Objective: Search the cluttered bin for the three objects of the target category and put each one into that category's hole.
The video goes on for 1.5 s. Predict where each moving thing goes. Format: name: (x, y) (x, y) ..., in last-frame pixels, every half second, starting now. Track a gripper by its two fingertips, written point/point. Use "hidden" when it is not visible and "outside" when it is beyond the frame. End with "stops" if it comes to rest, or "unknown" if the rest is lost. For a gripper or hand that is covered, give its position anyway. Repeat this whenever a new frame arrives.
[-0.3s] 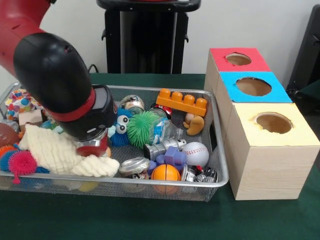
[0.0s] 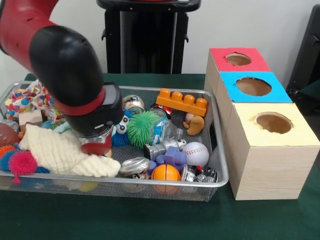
cream knitted cloth: (66, 154) (68, 154) (72, 154) (75, 154)
light blue cloth: (83, 139) (85, 137) (89, 136) (97, 139)
gripper: (105, 161)/(105, 144) (99, 158)/(99, 143) (92, 150)/(92, 134) (88, 146)/(89, 130)

